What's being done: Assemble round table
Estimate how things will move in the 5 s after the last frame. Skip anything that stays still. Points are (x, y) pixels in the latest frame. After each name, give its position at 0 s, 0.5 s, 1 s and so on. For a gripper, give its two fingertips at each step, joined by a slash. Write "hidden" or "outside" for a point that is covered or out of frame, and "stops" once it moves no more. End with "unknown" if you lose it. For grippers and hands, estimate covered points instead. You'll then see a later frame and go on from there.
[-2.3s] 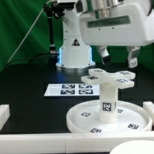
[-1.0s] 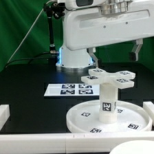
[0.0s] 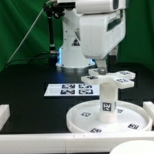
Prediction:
gripper: (105, 73)/(113, 63) (105, 76)/(108, 68) (106, 79)/(111, 70) (106, 81)/(111, 72) (104, 82)/(110, 73) (105, 80)/(109, 74) (102, 80)/(111, 74) (99, 79)/(116, 76) (100, 78)/(119, 77) (101, 77)/(119, 78) (104, 77)/(113, 79)

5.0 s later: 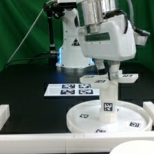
gripper: (104, 77)/(113, 79) (109, 76)/(109, 80) (112, 76)/(106, 80) (114, 67)/(108, 71) (114, 65)/(112, 69) (112, 63)/(129, 65) (109, 64)/(133, 64) (106, 68)/(136, 65) (105, 70)/(132, 65) (108, 73)/(126, 66) (107, 76)/(120, 68)

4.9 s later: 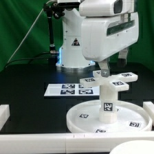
gripper: (108, 75)/(121, 67) (101, 81)/(115, 72) (100, 84)/(114, 74) (102, 83)/(117, 74) (102, 82)/(117, 73) (99, 83)/(117, 75) (99, 84)/(116, 76) (101, 83)/(113, 77) (98, 82)/(115, 78) (100, 81)/(120, 80) (101, 80)/(119, 81)

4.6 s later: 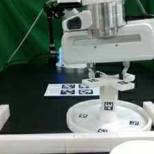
gripper: (100, 81)/(120, 80) (102, 80)/(118, 81) (105, 79)/(114, 82) (108, 78)/(112, 82) (113, 78)/(106, 82) (115, 78)/(105, 82) (122, 65)/(107, 70) (118, 66)/(116, 69) (115, 69)/(131, 69) (107, 70)/(135, 67) (106, 72)/(136, 67)

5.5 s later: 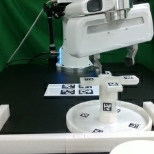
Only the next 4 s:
white cross-shaped table base: (109, 81) (109, 81) (109, 81) (109, 81) (107, 81) (105, 81) (107, 81) stops
white cylindrical table leg: (108, 101) (108, 101) (108, 101) (108, 101) (106, 101) (105, 101) (106, 101) stops
white round tabletop: (109, 119) (109, 119) (109, 119) (109, 119) (107, 119) (106, 119) (107, 118) (109, 119) (108, 119)
gripper: (104, 73)/(129, 67) (104, 75)/(121, 68) (99, 81)/(116, 74) (98, 85)/(115, 76) (97, 87)/(114, 79) (99, 85)/(112, 80) (97, 84)/(117, 81) (98, 83)/(119, 82) (95, 73)/(124, 70)

